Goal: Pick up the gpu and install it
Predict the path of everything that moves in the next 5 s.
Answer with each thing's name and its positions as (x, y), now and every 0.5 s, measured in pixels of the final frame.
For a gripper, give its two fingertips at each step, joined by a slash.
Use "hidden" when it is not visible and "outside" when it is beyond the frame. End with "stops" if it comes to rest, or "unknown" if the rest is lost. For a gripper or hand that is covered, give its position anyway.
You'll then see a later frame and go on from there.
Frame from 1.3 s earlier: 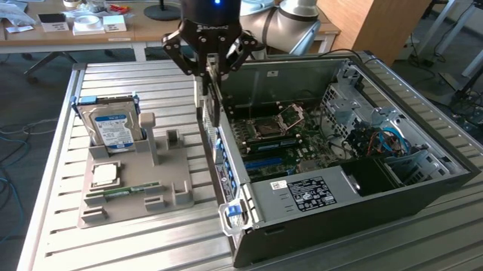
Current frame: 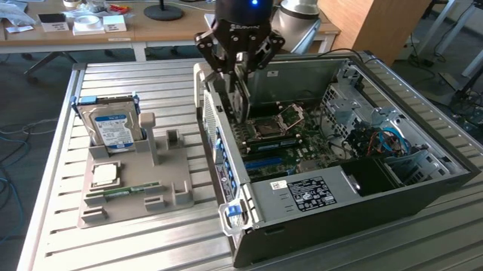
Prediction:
graphics card with black fan: (239, 93) (247, 92) (255, 91) (264, 90) (272, 88) (277, 88) (279, 88) (281, 89) (283, 89) (288, 88) (290, 88)
gripper: (241, 89)/(232, 90) (252, 88)/(242, 89) (262, 87)/(252, 88) (270, 86)/(261, 87) (277, 85)/(268, 86) (281, 85)/(272, 86) (281, 85)/(273, 86) (282, 85)/(273, 86) (286, 84)/(277, 85) (291, 84)/(282, 85) (294, 83)/(285, 84)

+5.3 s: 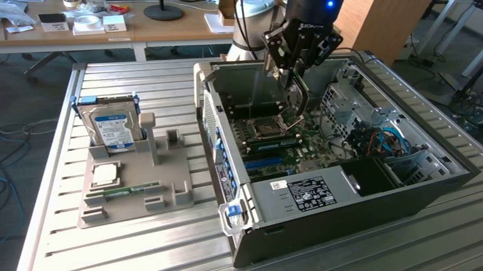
graphics card with black fan: (291, 87) (294, 86) (297, 86) (300, 86) (303, 85) (306, 85) (307, 85) (309, 84) (312, 84) (316, 83) (322, 83)
gripper: (294, 83)/(285, 84) (296, 83)/(287, 84) (300, 83)/(291, 84) (304, 82)/(295, 83) (307, 82)/(298, 83) (309, 82)/(301, 83) (310, 82)/(302, 83) (311, 82)/(302, 82) (313, 81)/(305, 82) (319, 81)/(311, 82) (326, 80)/(318, 81)

